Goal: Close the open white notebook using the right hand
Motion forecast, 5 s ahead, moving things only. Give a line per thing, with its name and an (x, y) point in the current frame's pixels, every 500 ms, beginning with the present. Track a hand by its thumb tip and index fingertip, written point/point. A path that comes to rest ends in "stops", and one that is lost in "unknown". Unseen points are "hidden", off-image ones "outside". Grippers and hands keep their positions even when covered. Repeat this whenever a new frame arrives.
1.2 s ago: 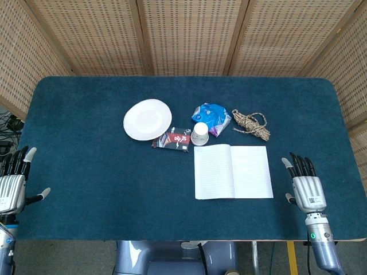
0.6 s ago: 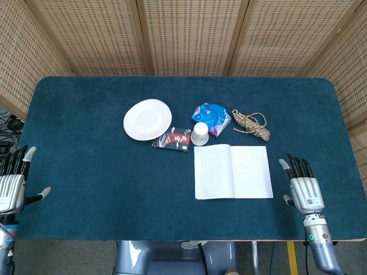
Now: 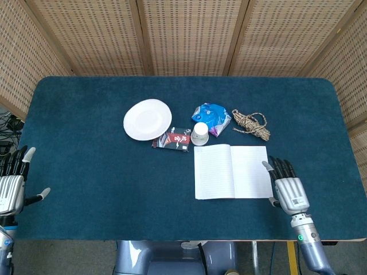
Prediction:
white notebook with yellow spine: (233, 172) (233, 172) (233, 172) (233, 172) (233, 172) (233, 171) (234, 169) (235, 165) (236, 160) (240, 158) (247, 155)
white paper cup: (200, 134) (200, 134) (200, 134) (200, 134) (200, 134) (200, 133) (200, 132) (200, 129) stops
right robot hand: (271, 199)/(263, 162) (235, 201)/(224, 167) (220, 202)/(207, 168) (220, 201)/(209, 167) (220, 199)/(209, 165) (219, 198)/(210, 164) (222, 197)/(214, 164) (225, 190)/(218, 162) (228, 183)/(221, 161) (233, 181)/(230, 158) (241, 177)/(241, 154)

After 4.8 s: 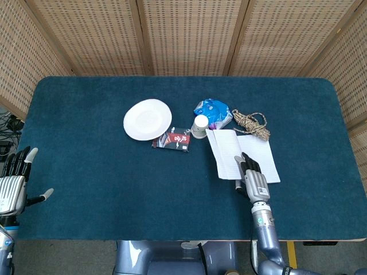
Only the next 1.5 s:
white notebook with yellow spine: (243, 156) (252, 152) (256, 155) (258, 156)
right robot hand: (237, 179)/(236, 157) (247, 172)/(248, 149) (254, 171)/(260, 147) (269, 166)/(277, 141)

